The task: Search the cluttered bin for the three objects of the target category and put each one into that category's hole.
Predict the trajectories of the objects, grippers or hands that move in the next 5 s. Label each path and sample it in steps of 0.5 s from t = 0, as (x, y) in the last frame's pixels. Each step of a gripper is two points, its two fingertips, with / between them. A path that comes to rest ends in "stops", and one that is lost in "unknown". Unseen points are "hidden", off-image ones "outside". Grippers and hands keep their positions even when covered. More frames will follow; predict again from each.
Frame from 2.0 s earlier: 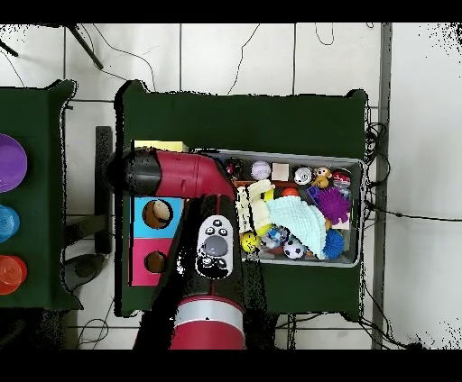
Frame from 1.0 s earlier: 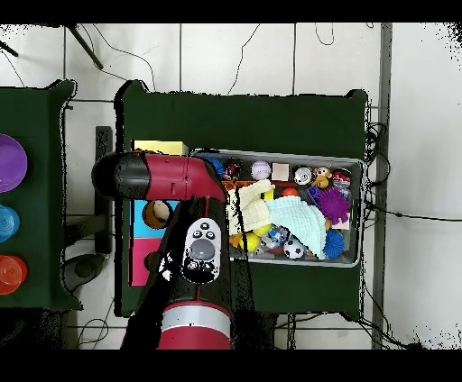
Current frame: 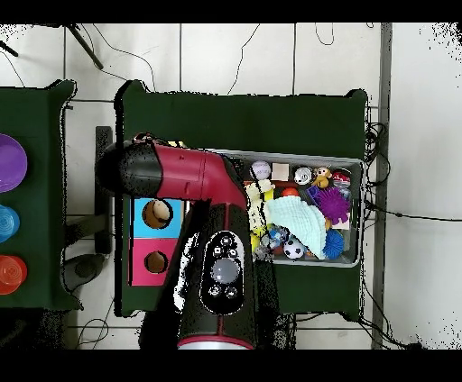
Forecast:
gripper: (161, 144)/(176, 152) (162, 140)/(173, 146) (166, 144)/(166, 144) (166, 144)/(166, 144) (165, 144)/(165, 144) (157, 147)/(157, 147) (155, 147)/(155, 147) (167, 147)/(167, 147) (174, 147)/(174, 147) (170, 142)/(170, 142) (173, 139)/(173, 139)

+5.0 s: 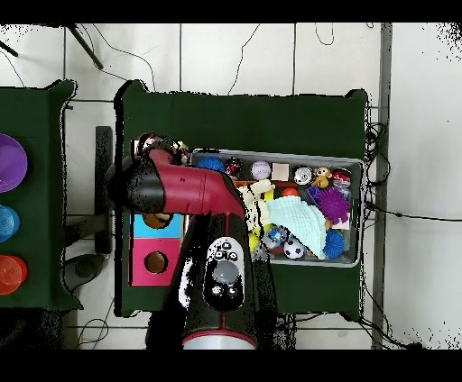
gripper: (173, 139)/(173, 139) (179, 137)/(179, 137) (171, 140)/(171, 140) (176, 167)/(176, 167) (177, 167)/(177, 167) (164, 150)/(164, 150) (155, 146)/(155, 146) (152, 141)/(152, 141) (155, 143)/(155, 143) (150, 152)/(150, 152) (140, 156)/(140, 156)

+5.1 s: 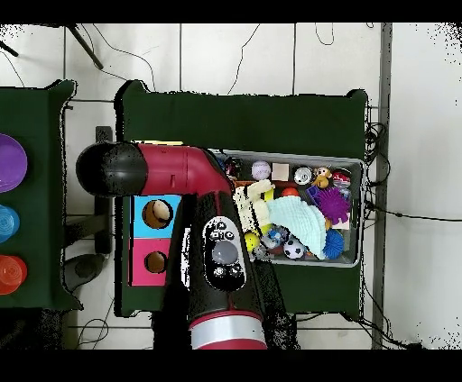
gripper: (139, 157)/(139, 157) (153, 157)/(153, 157) (174, 155)/(174, 155) (169, 157)/(169, 157) (166, 153)/(166, 153) (168, 151)/(168, 151) (171, 147)/(171, 147) (163, 151)/(163, 151) (154, 167)/(154, 167) (159, 142)/(159, 142) (166, 125)/(166, 125)

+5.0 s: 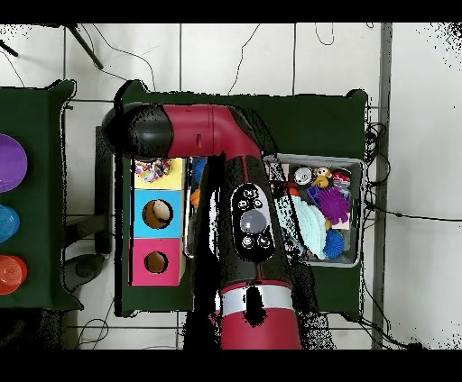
gripper: (166, 125)/(166, 125) (176, 120)/(176, 120) (180, 141)/(180, 141) (180, 151)/(180, 151) (179, 151)/(179, 151) (177, 148)/(177, 148) (165, 143)/(165, 143) (153, 153)/(153, 153) (151, 166)/(151, 166) (159, 179)/(159, 179) (161, 184)/(161, 184)

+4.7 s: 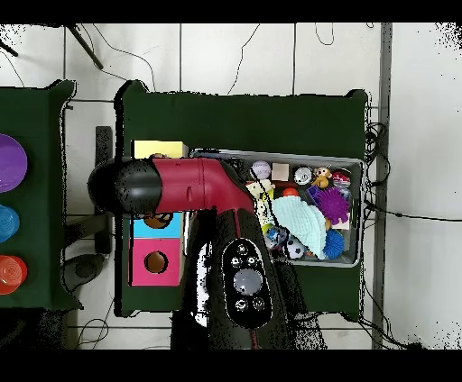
gripper: (160, 183)/(160, 183) (160, 182)/(160, 182) (158, 185)/(158, 185) (159, 189)/(159, 189) (161, 191)/(161, 191) (153, 175)/(153, 175) (151, 154)/(151, 154) (162, 149)/(162, 149) (170, 145)/(170, 145) stops

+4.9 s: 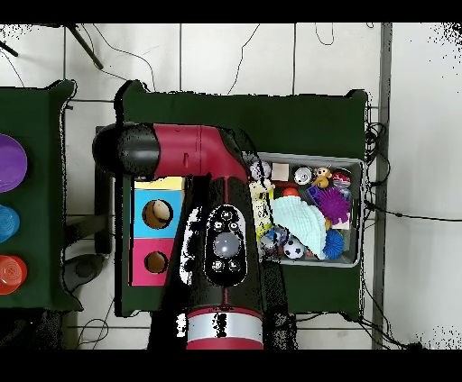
gripper: (169, 147)/(169, 147) (174, 146)/(174, 146) (174, 145)/(174, 145) (171, 144)/(171, 144) (168, 144)/(168, 144) (169, 154)/(169, 154) (168, 156)/(168, 156) (155, 143)/(155, 143) (164, 137)/(164, 137) (168, 149)/(168, 149) (154, 165)/(154, 165)

